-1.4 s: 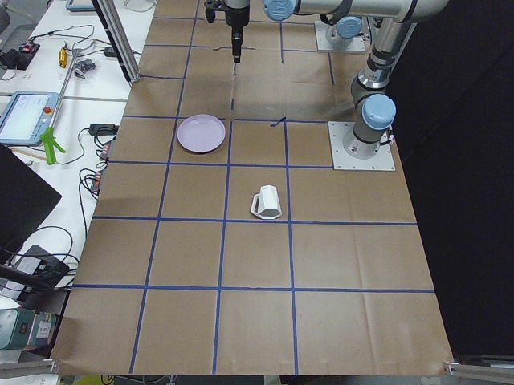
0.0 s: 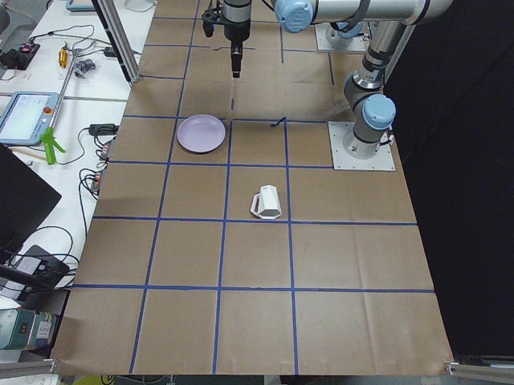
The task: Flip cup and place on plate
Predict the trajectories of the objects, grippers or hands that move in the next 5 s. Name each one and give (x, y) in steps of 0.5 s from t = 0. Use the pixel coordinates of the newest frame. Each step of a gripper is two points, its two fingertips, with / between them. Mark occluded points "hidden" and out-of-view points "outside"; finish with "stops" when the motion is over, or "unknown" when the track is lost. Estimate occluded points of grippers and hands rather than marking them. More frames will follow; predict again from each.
black robot gripper: (236, 77)/(236, 70) (248, 124)/(248, 116) (260, 170)/(261, 162) (269, 195)/(268, 189) (274, 199)/(270, 198) (277, 196)/(272, 197) (277, 193)/(273, 195) (275, 193)/(271, 194) (271, 189)/(267, 190) (252, 164)/(249, 163) (234, 138)/(232, 137)

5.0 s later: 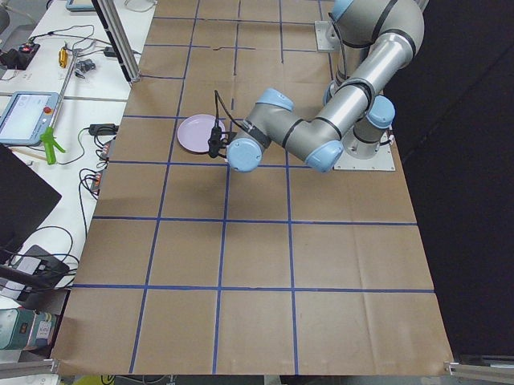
black robot gripper: (234, 139)/(232, 137) (223, 127)/(221, 125) (211, 116)/(209, 113) (204, 111)/(202, 109) (203, 114)/(200, 111) (204, 112)/(201, 109) (209, 103)/(205, 99) (214, 94)/(209, 89) (224, 78)/(220, 73) (233, 65)/(231, 59) (235, 63)/(233, 56)

